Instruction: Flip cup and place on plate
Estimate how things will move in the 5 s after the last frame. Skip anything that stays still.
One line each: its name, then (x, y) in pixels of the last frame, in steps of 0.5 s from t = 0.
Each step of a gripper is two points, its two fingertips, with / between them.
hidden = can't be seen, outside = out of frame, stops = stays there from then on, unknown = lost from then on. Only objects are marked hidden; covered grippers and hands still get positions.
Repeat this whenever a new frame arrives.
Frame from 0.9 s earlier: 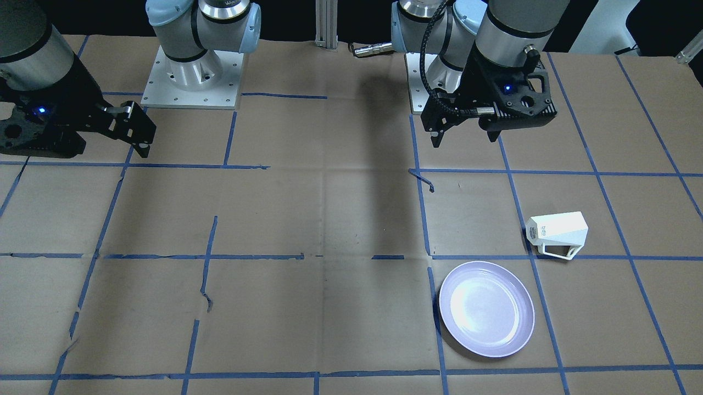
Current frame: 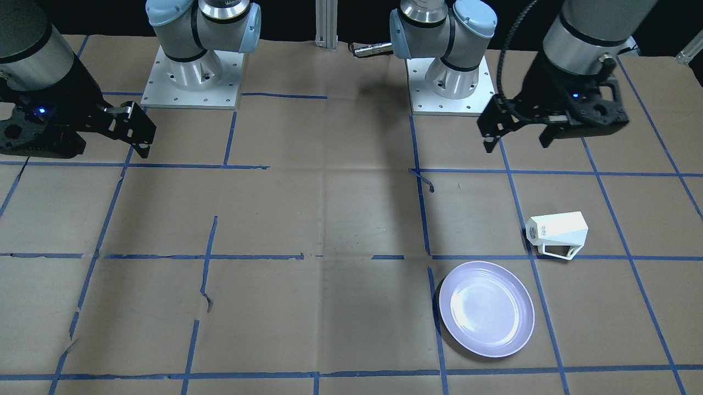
white angular cup with handle: (557, 233) (557, 233) (557, 233) (557, 233) (557, 233) (557, 233) (568, 224) (593, 204) (617, 185) (602, 198) (566, 229)
robot's left gripper: (540, 145)/(489, 149) (662, 157)/(615, 158) (687, 167)/(648, 163) (646, 207)/(629, 196) (588, 228)/(589, 209) (566, 228)/(575, 209) (565, 231)/(572, 218) (571, 221)/(572, 220) (622, 188)/(622, 187) (623, 168)/(622, 168) (562, 211)/(560, 211)

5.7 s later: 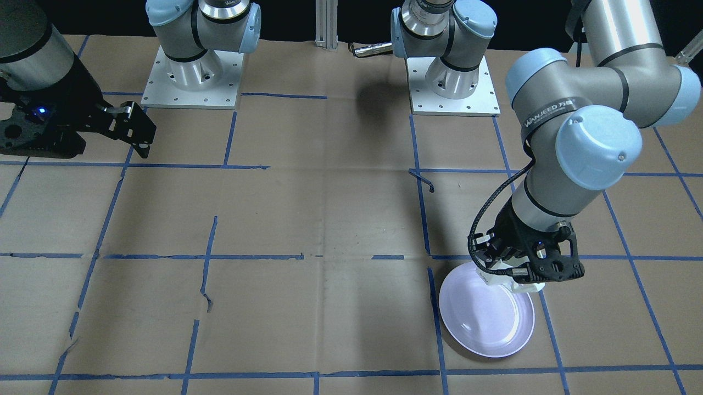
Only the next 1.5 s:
white angular cup with handle: (513, 275) (504, 285) (498, 292) (498, 292)
robot's left gripper: (490, 260)/(488, 260) (485, 288)/(483, 288) (488, 292)/(474, 293) (509, 273)/(467, 276)

